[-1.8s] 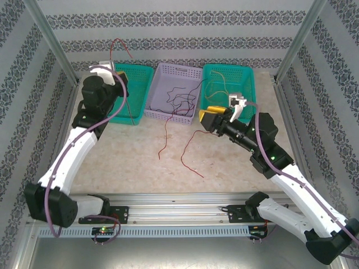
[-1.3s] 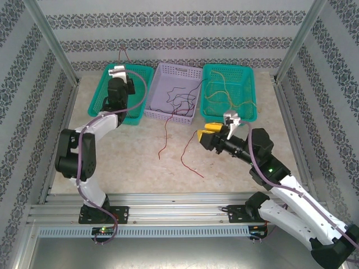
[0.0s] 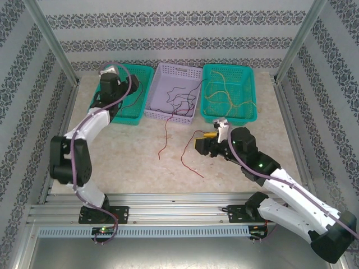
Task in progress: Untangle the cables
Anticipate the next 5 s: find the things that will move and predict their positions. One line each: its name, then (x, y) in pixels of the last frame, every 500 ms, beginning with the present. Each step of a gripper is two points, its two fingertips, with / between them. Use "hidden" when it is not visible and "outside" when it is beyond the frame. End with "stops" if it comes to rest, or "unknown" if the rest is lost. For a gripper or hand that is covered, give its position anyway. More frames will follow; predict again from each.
red cable: (168, 128) (168, 128) (168, 127) (168, 126) (161, 117) (141, 96) (121, 87) (121, 91) (124, 94) stops
robot's left gripper: (119, 85)/(133, 79) (152, 118)/(167, 116) (160, 135)/(174, 135) (170, 128)/(171, 128) (168, 116)/(168, 116) (150, 93)/(150, 93) (122, 85)/(122, 84) (122, 87)/(122, 87) (128, 93)/(128, 93) (122, 97)/(135, 93) (119, 91)/(135, 86)
robot's right gripper: (194, 140)/(203, 136) (196, 140)/(206, 140) (197, 137)/(208, 138) (198, 138)/(209, 138) (199, 138)/(209, 138) (200, 136)/(210, 136) (205, 136)/(217, 136) (211, 138)/(222, 140) (209, 140)/(220, 140) stops

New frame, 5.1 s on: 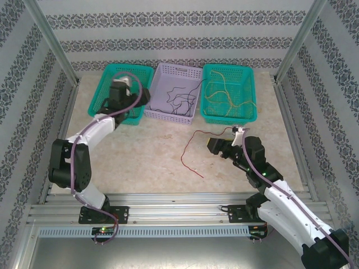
long red cable: (197, 146) (197, 146) (197, 145) (196, 144) (179, 127) (157, 106) (138, 89) (130, 83) (127, 88) (125, 90) (124, 92)
robot's left gripper: (128, 96)/(145, 92) (170, 121)/(186, 124) (182, 139)/(197, 144) (187, 139)/(190, 140) (189, 136)/(189, 136) (166, 115)/(166, 115) (125, 83)/(125, 83) (116, 79)/(116, 79) (112, 85)/(112, 85) (113, 93)/(113, 93) (113, 98)/(113, 98)
robot's right gripper: (208, 139)/(219, 140) (214, 138)/(226, 140) (215, 139)/(227, 140) (216, 139)/(228, 140) (218, 141)/(229, 142) (218, 141)/(229, 143) (216, 141)/(227, 143) (215, 140)/(226, 142) (214, 143)/(225, 145) (213, 144)/(223, 147) (211, 145)/(221, 147)

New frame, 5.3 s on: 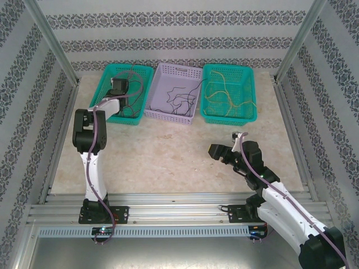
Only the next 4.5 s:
robot's left gripper: (113, 98)/(116, 98) (106, 102)/(119, 101) (105, 94)/(123, 91) (102, 87)/(120, 79) (91, 114)/(110, 105) (91, 131)/(110, 123) (94, 132)/(114, 128) (98, 130)/(118, 126) (102, 126)/(121, 125) (102, 126)/(121, 125)
robot's right gripper: (209, 146)/(220, 148) (208, 147)/(219, 149) (208, 144)/(219, 146) (220, 124)/(237, 127) (240, 115)/(261, 117) (238, 123)/(258, 126) (236, 123)/(255, 125) (236, 123)/(255, 125) stops

